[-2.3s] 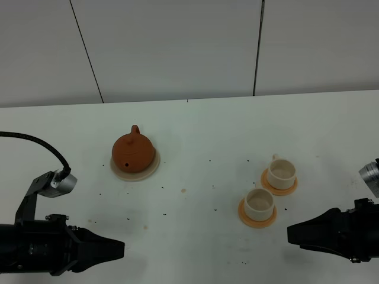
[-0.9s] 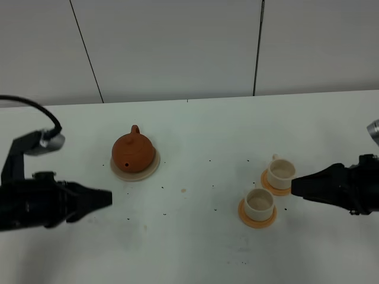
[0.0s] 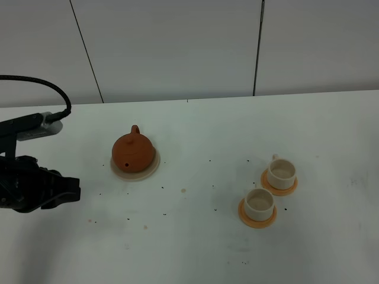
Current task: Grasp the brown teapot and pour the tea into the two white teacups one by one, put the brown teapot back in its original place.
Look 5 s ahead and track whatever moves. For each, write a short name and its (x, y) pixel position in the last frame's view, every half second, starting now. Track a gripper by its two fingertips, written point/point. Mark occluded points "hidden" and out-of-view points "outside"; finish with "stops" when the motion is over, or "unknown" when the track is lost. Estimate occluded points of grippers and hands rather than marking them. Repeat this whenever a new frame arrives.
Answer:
left gripper: (79, 195)/(79, 183) (78, 196)/(78, 184) (78, 195)/(78, 182) (86, 180)/(87, 168) (102, 155)/(104, 144) (110, 149)/(113, 142) (118, 143)/(123, 139) (139, 124)/(142, 119) (146, 121)/(149, 116) (160, 123)/(162, 117) (168, 123)/(170, 116)

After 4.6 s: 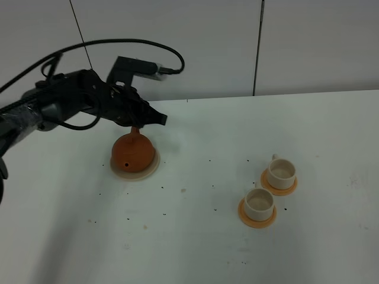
left gripper: (164, 124)/(166, 117) (170, 123)/(172, 116) (160, 125)/(168, 118) (151, 128)/(165, 120) (146, 130)/(163, 122) (146, 131)/(163, 123) (140, 130)/(157, 121) (132, 128)/(148, 117) (130, 127)/(147, 117) (124, 126)/(144, 117) (120, 128)/(141, 118)

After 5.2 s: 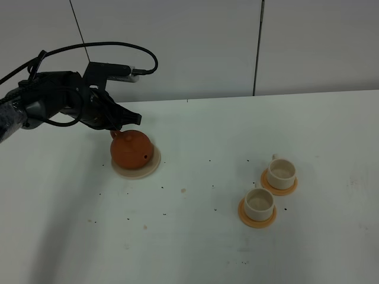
left gripper: (119, 128)/(140, 119) (115, 130)/(138, 121) (113, 133)/(136, 123) (113, 134)/(135, 123) (111, 133)/(133, 123) (103, 135)/(127, 125) (100, 136)/(125, 127) (105, 133)/(129, 124) (108, 134)/(130, 125) (106, 135)/(129, 124) (102, 135)/(121, 124)

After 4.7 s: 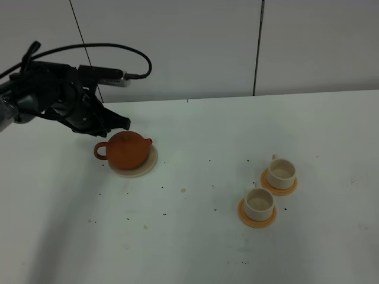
left gripper: (105, 135)/(129, 124) (100, 134)/(117, 125) (95, 139)/(109, 132) (90, 146)/(103, 143) (95, 148)/(107, 144) (95, 150)/(103, 146) (90, 155)/(95, 149) (88, 156)/(94, 147) (92, 153)/(98, 144) (98, 155)/(103, 145) (100, 159)/(105, 149)

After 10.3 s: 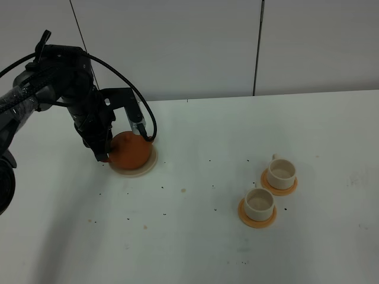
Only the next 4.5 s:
brown teapot: (129, 150) (129, 150) (129, 150) (129, 150) (130, 150) (133, 148) (132, 144) (149, 140) (181, 142) (213, 144)
left gripper: (102, 160)/(108, 151) (102, 162)/(107, 152) (102, 163)/(107, 154) (102, 163)/(107, 154) (103, 163)/(108, 154) (105, 160)/(110, 153) (102, 156)/(108, 149) (118, 154)/(124, 146) (150, 159)/(156, 149) (182, 164)/(187, 152)

